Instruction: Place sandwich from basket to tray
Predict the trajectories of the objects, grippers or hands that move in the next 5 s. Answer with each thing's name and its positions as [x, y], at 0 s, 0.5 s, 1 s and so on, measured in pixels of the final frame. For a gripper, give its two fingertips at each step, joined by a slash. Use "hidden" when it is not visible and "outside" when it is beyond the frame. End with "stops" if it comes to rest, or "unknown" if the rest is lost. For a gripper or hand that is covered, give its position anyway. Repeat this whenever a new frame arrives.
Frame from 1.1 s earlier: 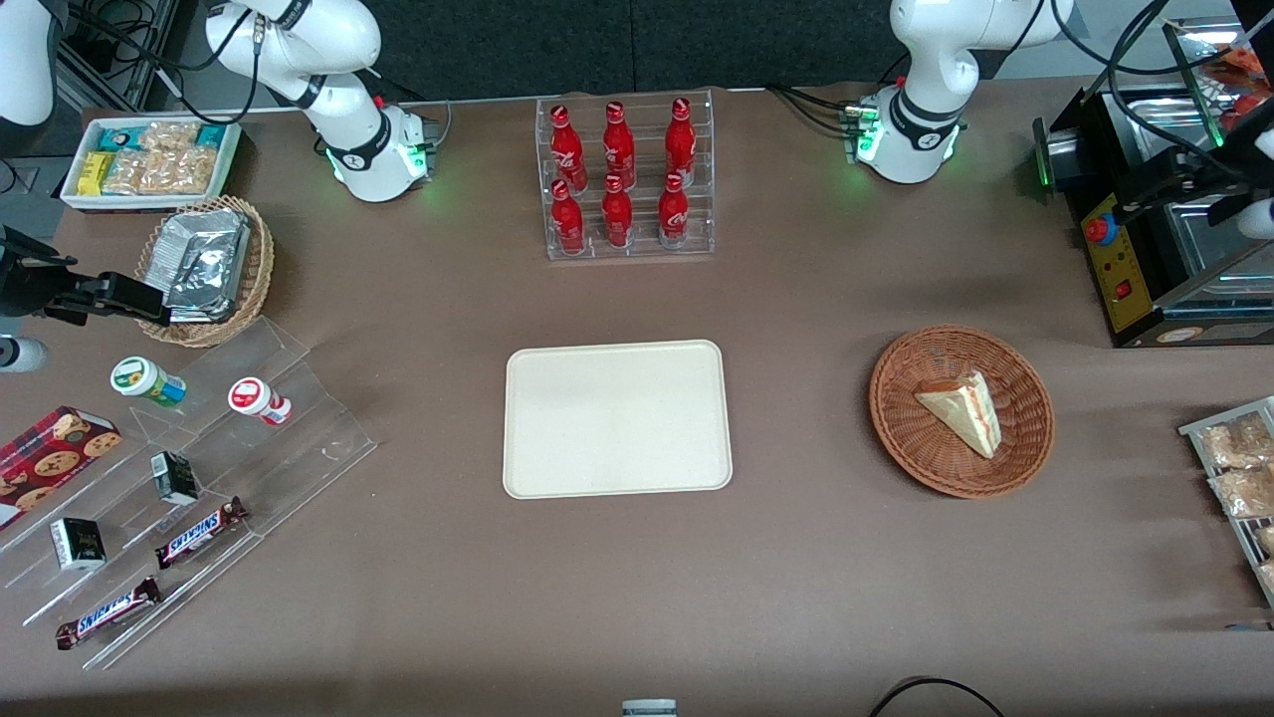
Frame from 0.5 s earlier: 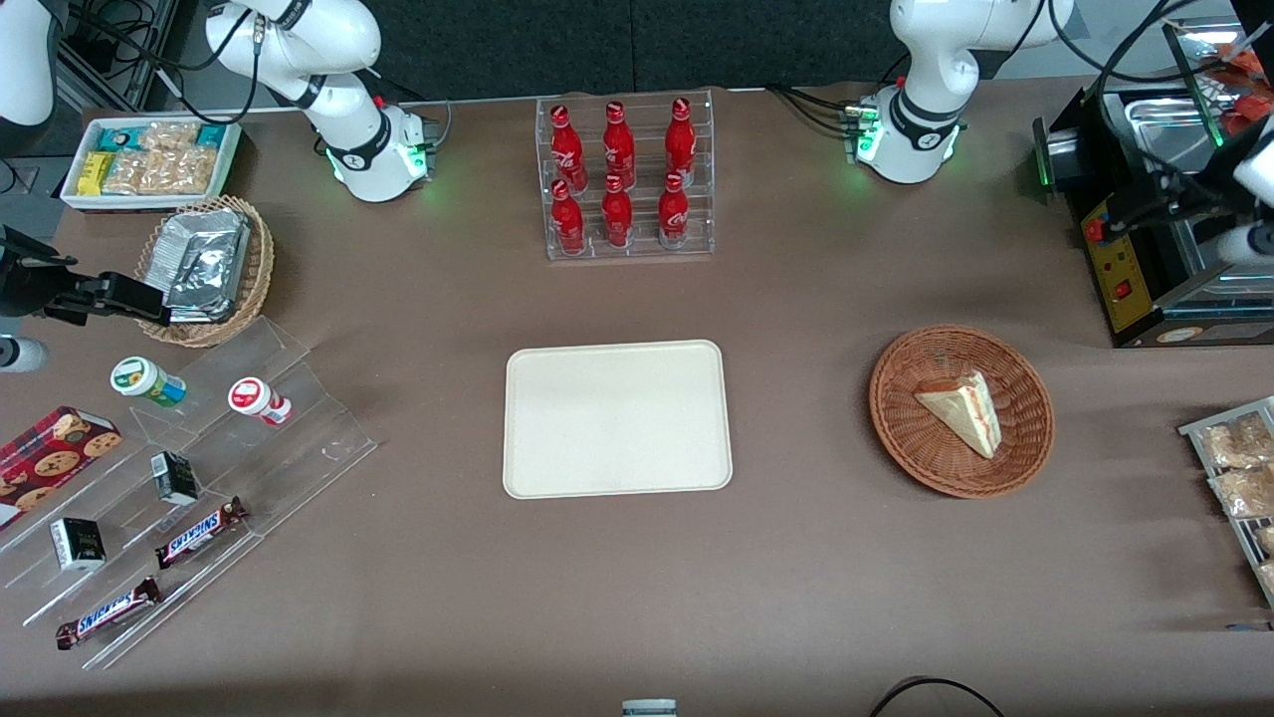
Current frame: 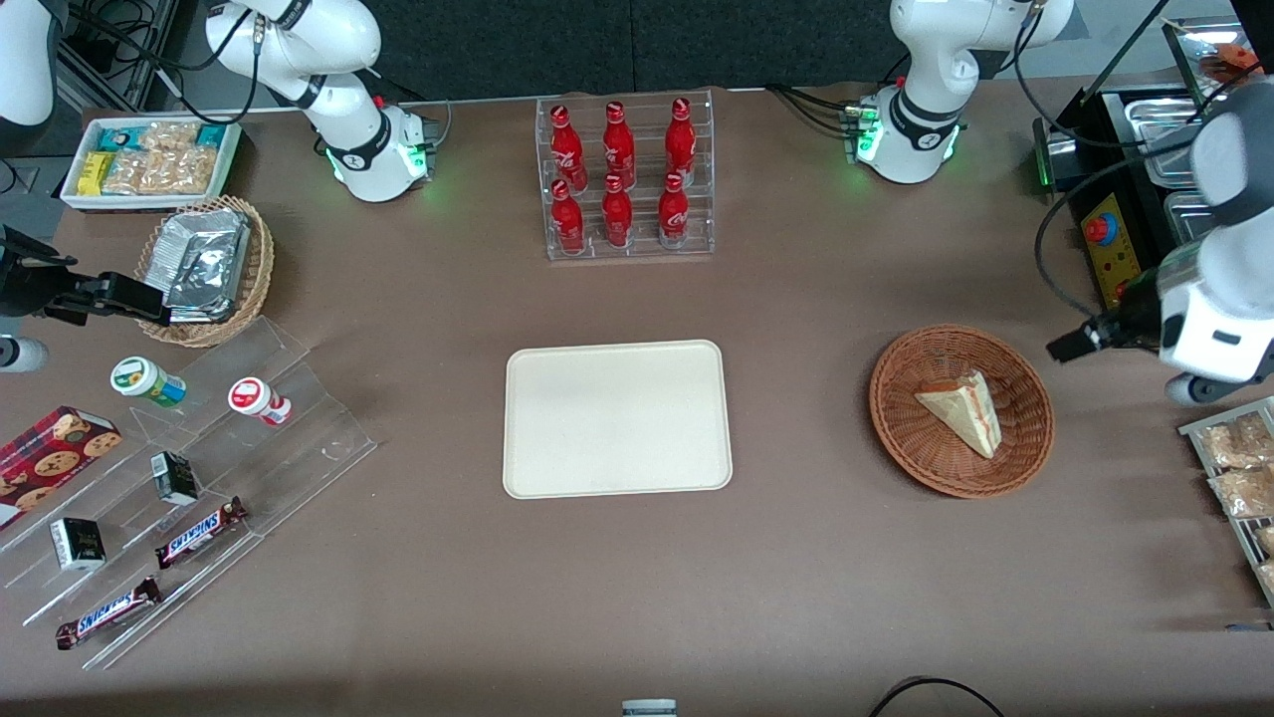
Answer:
triangular sandwich: [965, 410] [965, 410] [965, 411] [966, 414] [971, 413] [961, 413] [859, 416] [756, 420] [713, 417] [675, 414] [653, 412]
gripper: [1056, 352]/[1116, 320] [1016, 398]/[1050, 353] [991, 400]/[1018, 355] [954, 410]/[983, 368] [951, 408]/[976, 372] [973, 389]/[984, 377] [931, 368]/[939, 362] [743, 378]/[752, 375] [662, 392]/[671, 391] [648, 390]/[664, 387] [623, 392]/[676, 382]

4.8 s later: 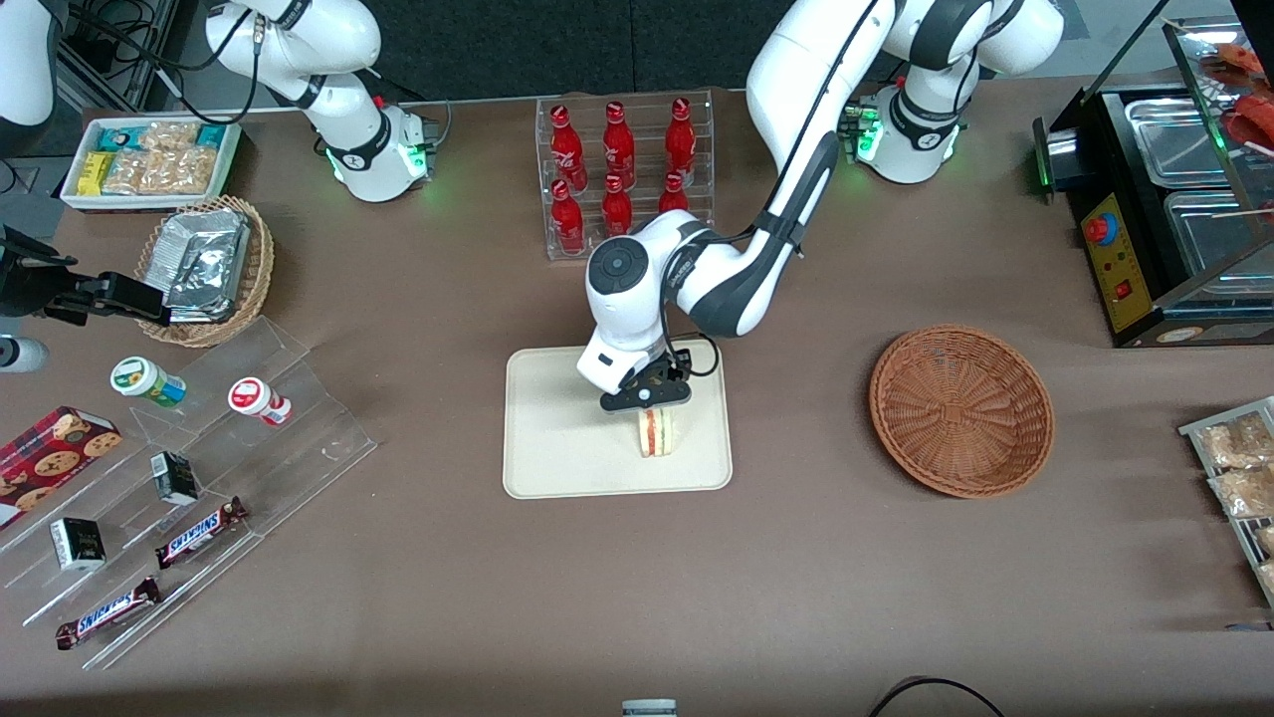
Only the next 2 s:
gripper: [630, 395]/[668, 389] [648, 369]/[709, 353] [823, 310]/[895, 282] [1020, 274]/[1100, 254] [1149, 249]/[1234, 237]

